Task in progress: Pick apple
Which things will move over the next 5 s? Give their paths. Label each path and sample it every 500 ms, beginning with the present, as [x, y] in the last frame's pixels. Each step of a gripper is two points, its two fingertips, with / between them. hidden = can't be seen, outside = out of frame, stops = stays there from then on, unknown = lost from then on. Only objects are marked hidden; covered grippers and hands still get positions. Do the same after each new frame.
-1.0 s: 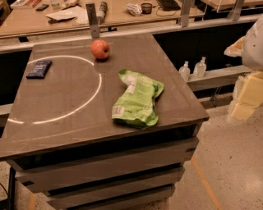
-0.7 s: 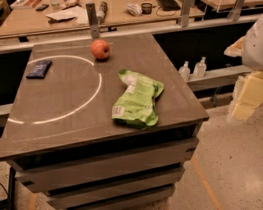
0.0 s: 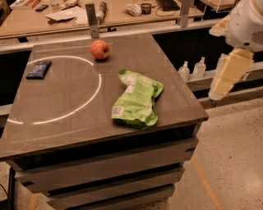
robot gripper: [215, 97]/[210, 32] [176, 69]/[178, 9] [143, 45]/[150, 5] [119, 40]/[127, 12] [106, 43]/[113, 21] [99, 48]/[105, 29] [97, 53]/[102, 34] [94, 58]/[99, 40] [92, 63]/[97, 44] [90, 62]/[94, 46] [90, 59]/[92, 49]

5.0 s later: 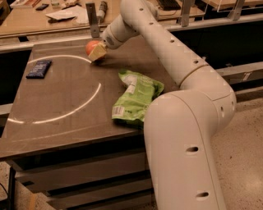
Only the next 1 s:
red apple: [95, 50] [97, 42] [97, 30]
robot gripper: [90, 59]/[92, 49] [92, 51]/[93, 40] [93, 40]/[93, 28]

